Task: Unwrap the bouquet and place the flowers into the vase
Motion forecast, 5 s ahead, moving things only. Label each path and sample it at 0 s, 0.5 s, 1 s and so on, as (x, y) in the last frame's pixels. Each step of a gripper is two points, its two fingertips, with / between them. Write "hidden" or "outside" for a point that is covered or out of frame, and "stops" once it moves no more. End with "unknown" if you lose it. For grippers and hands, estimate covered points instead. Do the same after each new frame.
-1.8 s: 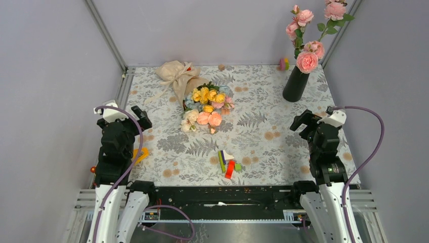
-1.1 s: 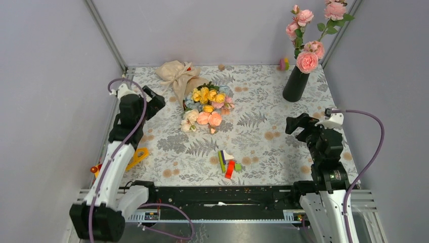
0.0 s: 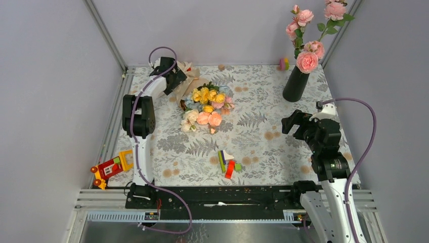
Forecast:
paper-wrapped flower bouquet: (198, 96) (202, 102) (210, 117) (212, 121) stops
cream ribbon: (178, 81) (182, 85) (188, 97) (188, 102) (188, 102) (188, 102) (188, 102) (188, 102) (188, 102) (188, 103) (188, 107)
robot's left gripper: (172, 90)/(183, 80) (178, 97)/(187, 89) (185, 112)/(197, 103) (172, 92)/(188, 85) (182, 96)/(194, 96) (187, 98)/(193, 99) (190, 100)/(192, 100) (191, 101)/(191, 101) (183, 100)/(193, 98) (179, 100)/(192, 98) (183, 107)/(195, 104)
robot's right gripper: (283, 119)/(302, 123) (281, 120)/(299, 123) (279, 120)/(296, 124) (274, 123)/(290, 126) (269, 128)/(284, 133) (267, 131)/(280, 137) (258, 134)/(270, 138) (241, 139)/(253, 140) (231, 145)/(245, 144) (229, 145)/(243, 144) (233, 136)/(247, 135)

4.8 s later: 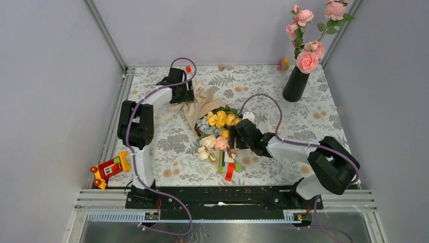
paper-wrapped flower bouquet: (212, 121) (216, 117) (217, 115) (216, 114) (216, 113) (218, 113) (221, 113) (229, 113) stops
cream ribbon: (188, 103) (189, 110) (189, 113) (187, 112) (185, 112) (187, 112) (192, 114) (202, 121) (204, 124) stops
green, blue and white block piece: (225, 160) (232, 158) (235, 157) (235, 157) (235, 157) (238, 157) (242, 157) stops
robot's left gripper: (180, 102)/(193, 100) (186, 111)/(199, 107) (177, 101)/(193, 97) (152, 94)/(168, 88) (159, 101)/(174, 95) (167, 102)/(179, 97) (176, 111)/(184, 109) (186, 127)/(194, 124) (175, 110)/(192, 108) (185, 103)/(200, 102) (190, 111)/(204, 109)
robot's right gripper: (230, 142)/(243, 141) (239, 128)/(252, 129) (241, 124)/(258, 123) (225, 134)/(241, 130) (197, 149)/(211, 143) (201, 151)/(215, 146) (218, 144)/(232, 141) (227, 134)/(241, 132) (228, 131)/(244, 131) (230, 135)/(241, 141) (228, 132)/(238, 137)

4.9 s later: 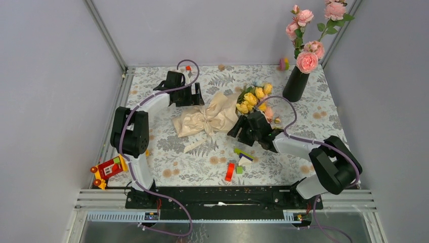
paper-wrapped flower bouquet: (230, 113) (228, 113) (224, 112) (220, 111) (219, 111) (219, 111) (219, 111) (219, 110) (219, 99) (218, 92) (218, 91)
cream ribbon: (204, 124) (209, 128) (214, 133) (215, 134) (215, 134) (214, 134) (214, 135) (213, 136) (213, 124) (214, 114) (215, 111)
robot's left gripper: (189, 105)/(204, 103) (191, 120)/(205, 116) (199, 138)/(213, 134) (206, 142)/(221, 139) (192, 135)/(209, 132) (196, 132)/(212, 128) (201, 136)/(214, 133) (207, 138)/(211, 137) (211, 126)/(214, 125) (205, 114)/(216, 110) (187, 107)/(203, 104)
robot's right gripper: (228, 133)/(238, 139) (231, 127)/(241, 132) (225, 120)/(235, 122) (220, 115)/(231, 117) (227, 114)/(241, 113) (223, 147)/(234, 147) (221, 148)/(228, 149) (225, 148)/(225, 148) (226, 135)/(226, 135) (223, 122)/(230, 122) (233, 119)/(248, 115)

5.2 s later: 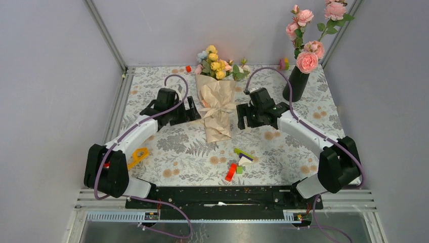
robot's left gripper: (184, 121)/(200, 117) (182, 126)/(198, 122) (179, 126)/(195, 121) (177, 126)/(193, 121) (178, 128)/(193, 123) (182, 129)/(196, 123) (186, 131)/(199, 125) (187, 127)/(199, 121) (187, 126)/(198, 120) (189, 117)/(198, 112) (192, 114)/(200, 111)
robot's right gripper: (239, 126)/(254, 123) (243, 135)/(254, 134) (244, 135)/(251, 134) (246, 133)/(250, 132) (247, 132)/(247, 132) (246, 127)/(246, 127) (237, 123)/(246, 121) (235, 117)/(244, 115) (236, 116)/(240, 115) stops

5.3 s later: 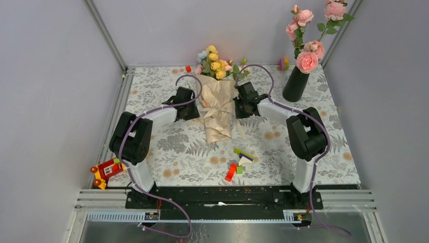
robot's left gripper: (195, 116)/(199, 115) (198, 99)/(198, 99) (189, 102)/(202, 99) (180, 116)/(194, 112) (183, 126)/(191, 123) (185, 123)/(192, 120) (187, 121)/(189, 120) (188, 121)/(188, 120) (188, 120)/(188, 120) (188, 120)/(188, 120) (183, 113)/(183, 113)

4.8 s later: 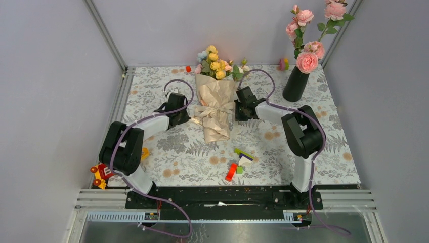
robot's left gripper: (186, 118)/(186, 118) (179, 111)/(179, 111) (177, 111)/(177, 111) (174, 111)/(174, 111) (170, 112)/(170, 112) (164, 114)/(164, 114) (161, 113)/(161, 113) (156, 112)/(156, 112) (150, 114)/(151, 114) (148, 118)/(149, 118) (142, 116)/(143, 116)
robot's right gripper: (237, 119)/(237, 119) (242, 114)/(242, 114) (242, 114)/(242, 114) (243, 114)/(243, 114) (247, 115)/(247, 115) (254, 114)/(254, 114) (261, 115)/(261, 115) (267, 114)/(267, 114) (274, 115)/(274, 115) (280, 115)/(280, 115) (286, 116)/(286, 116)

